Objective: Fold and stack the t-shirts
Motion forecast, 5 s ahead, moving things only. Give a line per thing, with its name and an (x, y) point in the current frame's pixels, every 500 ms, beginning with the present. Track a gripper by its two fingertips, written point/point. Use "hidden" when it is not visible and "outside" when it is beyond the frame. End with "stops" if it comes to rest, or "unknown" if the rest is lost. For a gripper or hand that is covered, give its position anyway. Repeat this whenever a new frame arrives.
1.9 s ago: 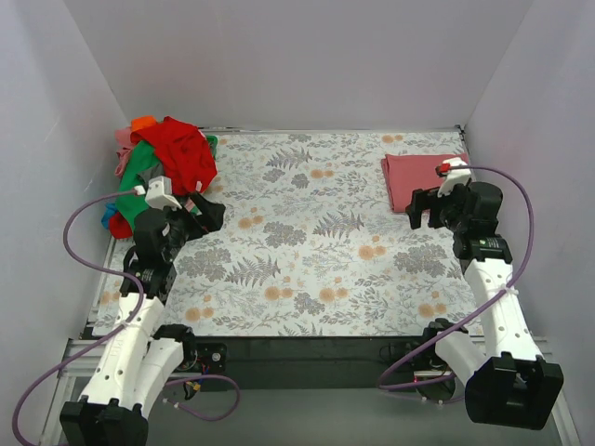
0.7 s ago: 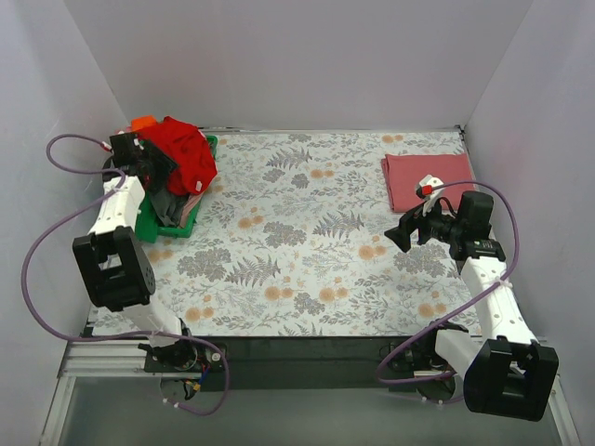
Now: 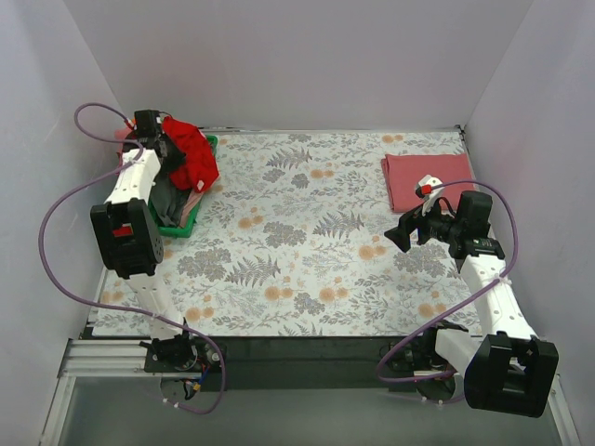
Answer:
red t-shirt: (183, 153) (179, 126) (171, 97) (210, 92) (271, 141) (285, 237) (284, 242) (284, 242) (284, 242) (284, 242) (290, 229)
robot's left gripper: (180, 165)/(183, 163) (159, 104)/(162, 101) (145, 49)/(147, 45) (187, 20)/(189, 16) (247, 54)/(249, 54) (252, 228)/(270, 218) (248, 233)/(269, 228) (288, 270)/(311, 273) (280, 268)/(304, 270) (294, 262)/(297, 262) (271, 201)/(273, 200)
robot's right gripper: (385, 231)/(406, 214) (386, 231)/(407, 214) (386, 231)/(407, 214) (387, 231)/(407, 214) (393, 229)/(416, 212) (393, 234)/(414, 217) (346, 253)/(351, 232) (333, 239)/(339, 229) (319, 237)/(325, 231) (315, 240)/(316, 238) (322, 181)/(322, 181)

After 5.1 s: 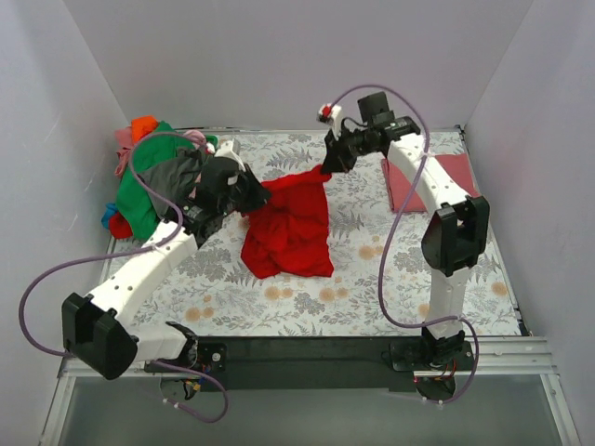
red t-shirt: (291, 227) (307, 136) (345, 200) (358, 247) (358, 249) (358, 251) (339, 232) (321, 224) stops
robot's left gripper: (269, 194)/(272, 193) (273, 54)/(276, 54) (252, 181)/(254, 181) (252, 266)/(261, 258) (270, 274)/(285, 264) (289, 255)/(300, 248) (277, 246)/(279, 245) (235, 228)/(237, 227) (242, 266)/(244, 264) stops
robot's right gripper: (322, 171)/(322, 171) (368, 57)/(368, 57) (383, 190)/(383, 190) (388, 275)/(393, 244) (352, 240)/(362, 225) (330, 225)/(342, 213) (335, 210)/(335, 210) (343, 189)/(344, 188) (358, 218)/(366, 208) (342, 172)/(353, 166) (345, 171)/(357, 166)

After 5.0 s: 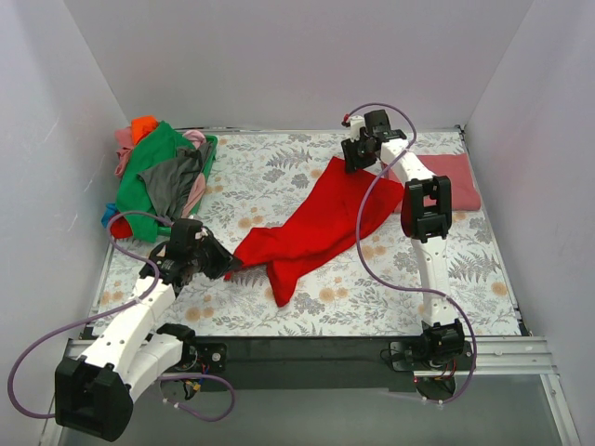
red t-shirt: (320, 226) (314, 219) (300, 184) (358, 159) (348, 220) (327, 246) stops
robot's left gripper: (240, 263)/(242, 261) (233, 239)/(235, 238) (202, 161)/(204, 159) (149, 121)/(151, 122) (199, 113)/(201, 112) (230, 170)/(246, 157) (220, 170)/(238, 159) (265, 282)/(283, 270) (263, 294)/(281, 283) (256, 299)/(274, 289) (252, 273)/(271, 265)
robot's right gripper: (346, 172)/(354, 168) (348, 174)/(348, 174) (384, 85)/(384, 85) (538, 43)/(538, 43) (453, 69)/(453, 69) (380, 150)/(390, 144) (392, 169)/(417, 153) (420, 247)/(438, 240) (426, 249)/(431, 247) (439, 261)/(439, 261) (442, 284)/(442, 284)

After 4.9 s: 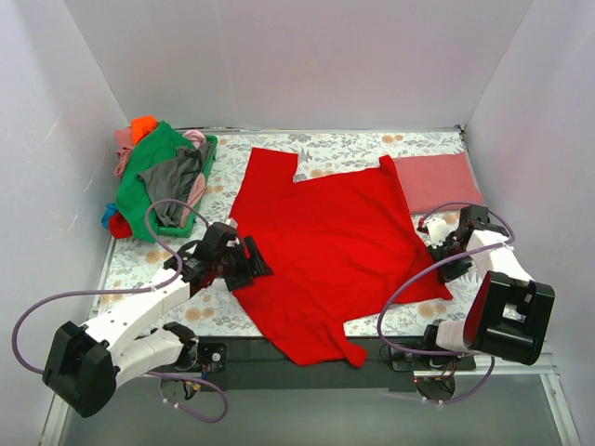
robot's left gripper: (253, 282)/(272, 272) (248, 263)/(268, 255) (241, 253)/(261, 245) stops
robot's right gripper: (441, 281)/(441, 281) (429, 259)/(440, 253) (396, 213)/(406, 208) (372, 215)/(372, 215) (361, 217)/(368, 209) (382, 207)/(391, 205) (375, 217)/(386, 216) (372, 211)/(382, 211) (377, 202)/(377, 202) (378, 192)/(378, 192) (367, 191)/(370, 190)

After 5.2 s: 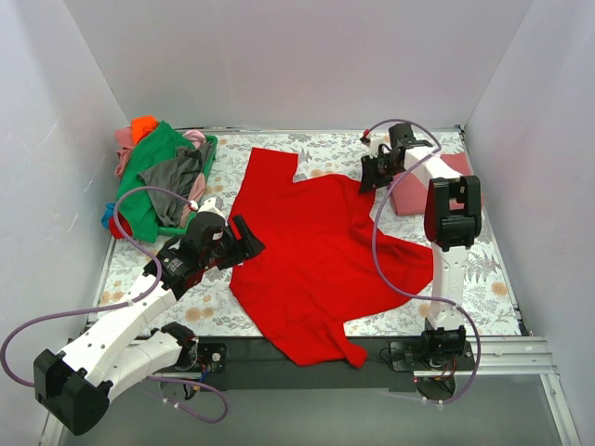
red t-shirt: (321, 255) (321, 255) (321, 255) (321, 254) (323, 251) (327, 247) stops
robot's left gripper: (242, 253)/(263, 244) (242, 253)/(263, 244) (242, 253)/(263, 244) (242, 253)/(263, 245) (244, 250)/(265, 242) (244, 251)/(265, 243) (245, 250)/(266, 242) (243, 249)/(266, 240) (235, 253)/(260, 241) (236, 263)/(260, 251) (238, 266)/(261, 255)
robot's right gripper: (360, 192)/(364, 191) (373, 180)/(381, 178) (371, 183)/(379, 181) (374, 183)/(374, 183) (395, 159)/(395, 159) (410, 150)/(410, 150) (408, 145)/(408, 145) (403, 138)/(412, 134) (368, 189)/(384, 176) (427, 258)/(446, 250) (448, 266)/(451, 266)

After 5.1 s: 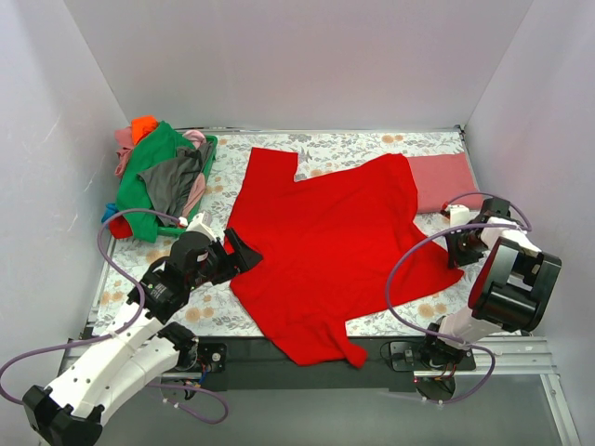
robot's left gripper: (238, 266)/(261, 255) (239, 263)/(264, 252) (231, 179)/(255, 166) (241, 162)/(258, 152) (244, 157)/(258, 151) (259, 157)/(265, 156) (257, 157)/(259, 157) (246, 162)/(248, 161) stops
robot's right gripper: (451, 267)/(451, 267) (458, 285)/(474, 280) (410, 242)/(426, 229) (384, 213)/(397, 198) (382, 212)/(395, 198) (388, 210)/(401, 197) (384, 215)/(396, 204) (388, 146)/(399, 143) (396, 152)/(406, 150) (396, 159)/(406, 158) (399, 157)/(399, 157)

